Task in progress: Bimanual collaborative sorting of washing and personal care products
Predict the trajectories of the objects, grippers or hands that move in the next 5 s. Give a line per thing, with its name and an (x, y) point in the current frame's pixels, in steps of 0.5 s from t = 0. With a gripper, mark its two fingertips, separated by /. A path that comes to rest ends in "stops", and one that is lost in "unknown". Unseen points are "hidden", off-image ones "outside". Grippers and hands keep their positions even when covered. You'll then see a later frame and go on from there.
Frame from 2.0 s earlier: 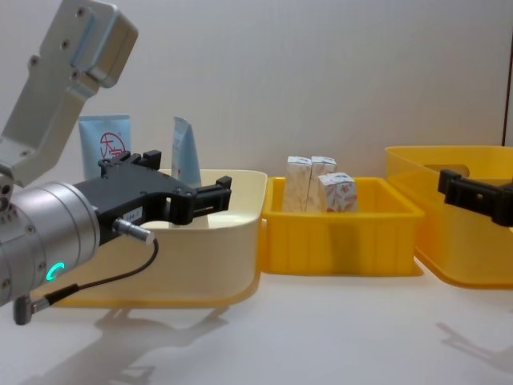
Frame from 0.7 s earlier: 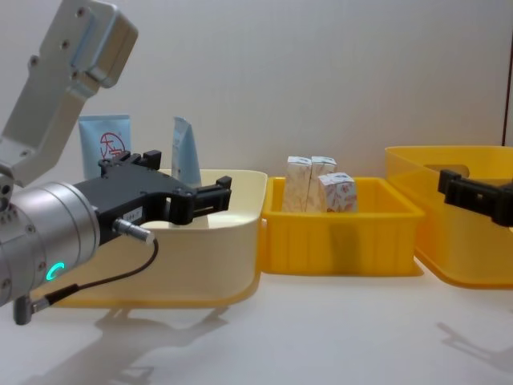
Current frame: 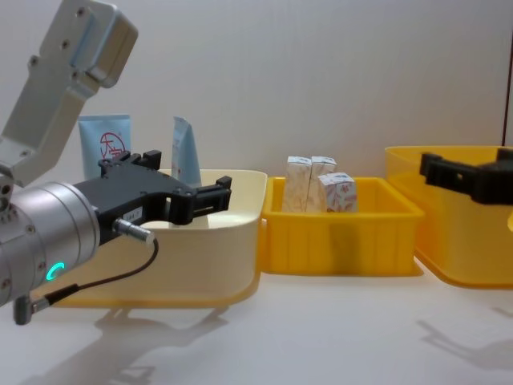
red floral tissue pack: (337, 217) (337, 217) (337, 217) (337, 217) (337, 217) (337, 217) (337, 217) (335, 217) (334, 210) (339, 181) (359, 114)
right gripper: (426, 164)/(503, 158) (382, 127)/(451, 124) (349, 132)/(414, 130) (321, 141)/(385, 139) (307, 162)/(370, 159) (294, 182)/(357, 178) (292, 189)/(356, 185) (301, 189)/(348, 186) (308, 181)/(341, 178) (313, 151)/(345, 149) (335, 85)/(367, 83)

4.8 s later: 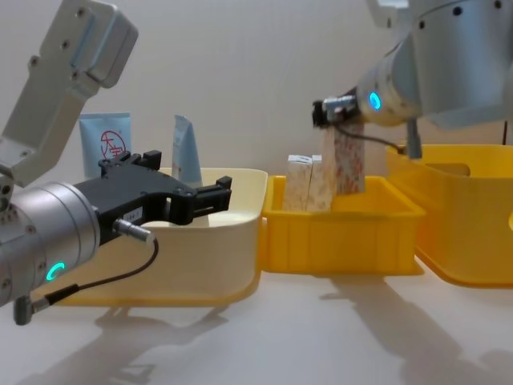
red floral tissue pack: (344, 146) (382, 65) (467, 38) (494, 60) (482, 121) (467, 201) stops
left gripper: (154, 160)/(225, 188) (154, 160)/(225, 188) (154, 160)/(225, 188) (154, 160)/(225, 188) (154, 160)/(225, 188) (154, 158)/(225, 186) (153, 150)/(221, 179) (154, 142)/(220, 171) (159, 144)/(221, 174) (162, 156)/(219, 184) (168, 163)/(213, 185)
right gripper: (319, 117)/(351, 115) (360, 37)/(392, 35) (442, 11)/(474, 11) (469, 27)/(507, 27) (458, 47)/(510, 47) (443, 53)/(511, 54) stops

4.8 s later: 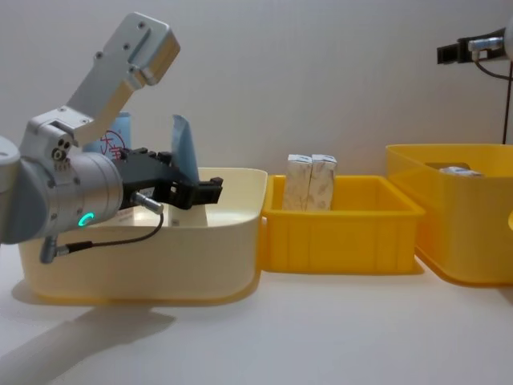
blue and white cleanser tube: (187, 197) (185, 195) (183, 195) (183, 195) (183, 195) (183, 168) (186, 145) (186, 122) (185, 93) (191, 72) (195, 61)
left gripper: (165, 160)/(217, 187) (173, 167)/(206, 182) (177, 171)/(201, 180) (178, 171)/(200, 180) (178, 171)/(200, 180) (180, 140)/(202, 148) (183, 120)/(204, 126) (182, 98)/(203, 103) (180, 69)/(202, 73) (186, 48)/(207, 50) (189, 36)/(211, 38)
right gripper: (442, 55)/(511, 56) (442, 55)/(511, 56) (442, 55)/(511, 56) (442, 55)/(511, 56) (442, 55)/(511, 56) (442, 55)/(511, 56) (442, 55)/(511, 56) (439, 54)/(510, 55) (423, 46)/(488, 45) (391, 40)/(446, 37) (354, 44)/(400, 39)

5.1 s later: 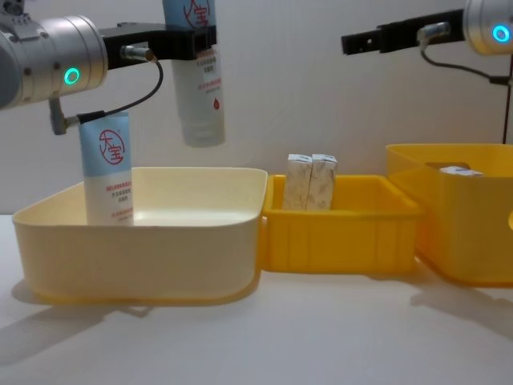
blue and white cleanser tube: (196, 59) (191, 54) (189, 51) (186, 55) (185, 61) (183, 69) (180, 75) (182, 79) (183, 83) (182, 89) (183, 91)
left gripper: (190, 34)/(212, 35) (185, 27)/(206, 29) (183, 24)/(204, 25) (181, 27)/(202, 29) (180, 33)/(200, 35) (177, 40)/(198, 43) (175, 47)/(196, 50) (176, 52)/(198, 55) (177, 57)/(199, 60) (177, 64)/(198, 67) (177, 66)/(199, 69)
right gripper: (346, 45)/(391, 39) (298, 77)/(336, 67) (250, 118)/(290, 100) (222, 141)/(264, 119) (201, 157)/(244, 133) (198, 158)/(239, 135) (199, 153)/(238, 131) (192, 153)/(231, 131) (185, 154)/(223, 132) (176, 155)/(214, 133) (168, 155)/(205, 134)

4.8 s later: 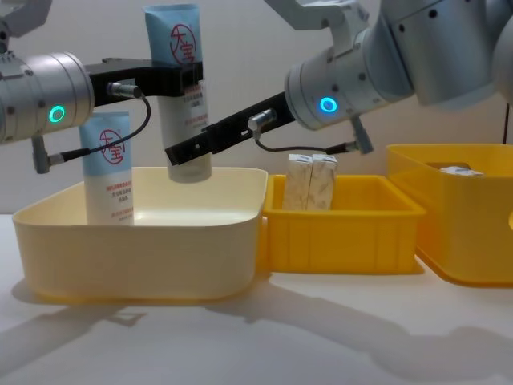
blue and white cleanser tube: (182, 93) (184, 87) (184, 79) (182, 78) (181, 77) (181, 77) (201, 71) (254, 57) (307, 43) (386, 27) (454, 22)
left gripper: (176, 68)/(198, 71) (179, 62)/(200, 65) (180, 53)/(201, 56) (180, 50)/(201, 53) (175, 49)/(206, 53) (170, 48)/(211, 53) (165, 47)/(215, 53) (162, 46)/(217, 53) (158, 44)/(220, 54) stops
right gripper: (171, 156)/(208, 134) (163, 153)/(200, 133) (153, 148)/(186, 130) (152, 144)/(171, 135) (152, 144)/(170, 134) (152, 143)/(170, 134) (173, 137)/(191, 128) (228, 122)/(247, 114) (283, 106)/(303, 99) (365, 92)/(388, 87) (435, 86)/(462, 82)

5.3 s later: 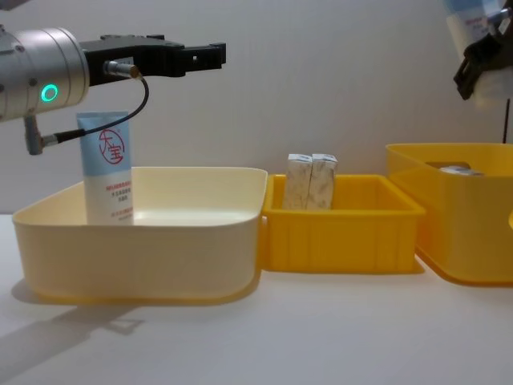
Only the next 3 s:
blue and white cleanser tube: (479, 28) (442, 47) (431, 164) hidden hidden hidden hidden
right gripper: (462, 89)/(490, 84) (434, 108)/(464, 96) (419, 120)/(470, 102) (418, 120)/(468, 102) (416, 121)/(467, 102) (407, 98)/(459, 75) (402, 61)/(455, 34)

